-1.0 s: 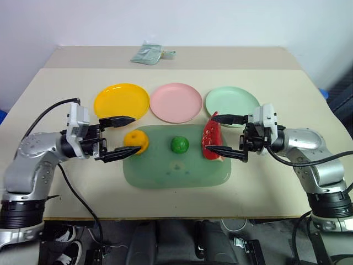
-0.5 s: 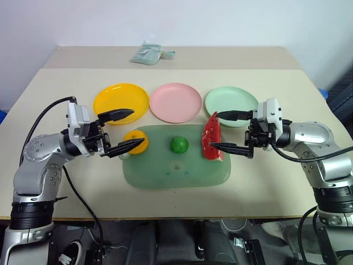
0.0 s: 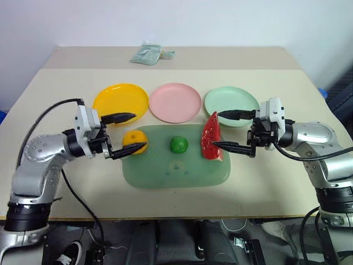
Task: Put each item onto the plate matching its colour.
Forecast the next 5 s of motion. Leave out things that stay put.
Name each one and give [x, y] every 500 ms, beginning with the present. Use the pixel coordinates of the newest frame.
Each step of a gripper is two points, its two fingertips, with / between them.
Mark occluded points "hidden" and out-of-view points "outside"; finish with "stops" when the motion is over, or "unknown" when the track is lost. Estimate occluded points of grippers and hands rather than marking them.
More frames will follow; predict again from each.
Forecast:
orange fruit: [136, 142] [136, 142] [135, 138] [120, 93] [120, 97] [122, 103] [122, 103] [120, 103] stops
left gripper: [137, 115]/[147, 143] [139, 123]/[150, 145] [137, 126]/[147, 144] [116, 89]/[133, 93] [116, 79]/[136, 86] [130, 64]/[149, 83] [151, 92]/[160, 116] [149, 113]/[154, 137] [142, 123]/[147, 149] stops
right gripper: [217, 114]/[211, 142] [217, 115]/[211, 143] [219, 114]/[212, 143] [221, 95]/[209, 121] [223, 91]/[209, 115] [224, 91]/[210, 116] [220, 94]/[206, 117] [209, 93]/[196, 116] [180, 117]/[172, 140] [182, 121]/[174, 143] [180, 123]/[172, 144]

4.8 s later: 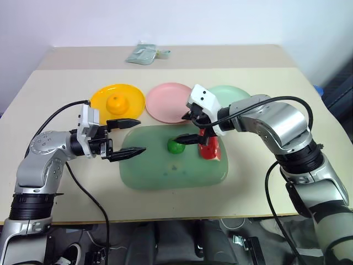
green lime: [176, 145] [176, 145] [176, 146] [177, 146] [210, 101] [228, 99] [239, 108] [243, 111] [245, 112] [247, 113] hidden
red watermelon slice: [210, 139] [210, 139] [210, 139] [210, 139] [208, 139] [208, 139] [208, 139] [208, 139] [208, 140] [207, 140] [183, 103]
left gripper: [141, 122]/[147, 149] [141, 123]/[147, 150] [141, 123]/[147, 150] [141, 123]/[147, 150] [140, 109]/[150, 134] [141, 104]/[154, 128] [141, 107]/[154, 131] [142, 109]/[154, 132] [143, 109]/[154, 133] [143, 110]/[154, 134] [134, 97]/[150, 115]
right gripper: [181, 118]/[173, 140] [179, 130]/[172, 152] [178, 134]/[173, 150] [177, 136]/[174, 146] [210, 91]/[207, 97] [225, 80]/[221, 84] [225, 88]/[211, 101] [220, 103]/[207, 116] [213, 120]/[205, 129] [207, 132]/[204, 139] [184, 97]/[181, 104]

